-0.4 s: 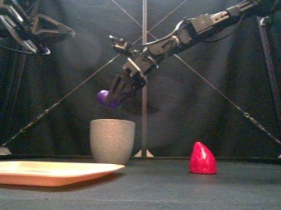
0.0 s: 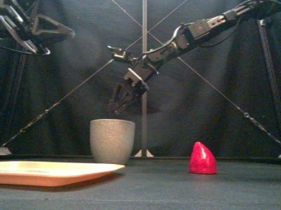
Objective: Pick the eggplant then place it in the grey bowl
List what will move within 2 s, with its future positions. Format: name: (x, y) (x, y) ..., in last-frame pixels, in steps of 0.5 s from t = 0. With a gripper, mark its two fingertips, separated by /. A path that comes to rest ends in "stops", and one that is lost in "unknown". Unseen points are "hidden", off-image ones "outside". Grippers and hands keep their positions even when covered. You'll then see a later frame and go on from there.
right gripper: (109, 110)/(117, 114) (137, 41)/(142, 54) (212, 3)/(204, 24) (234, 12)/(223, 33) (232, 16)/(221, 36)

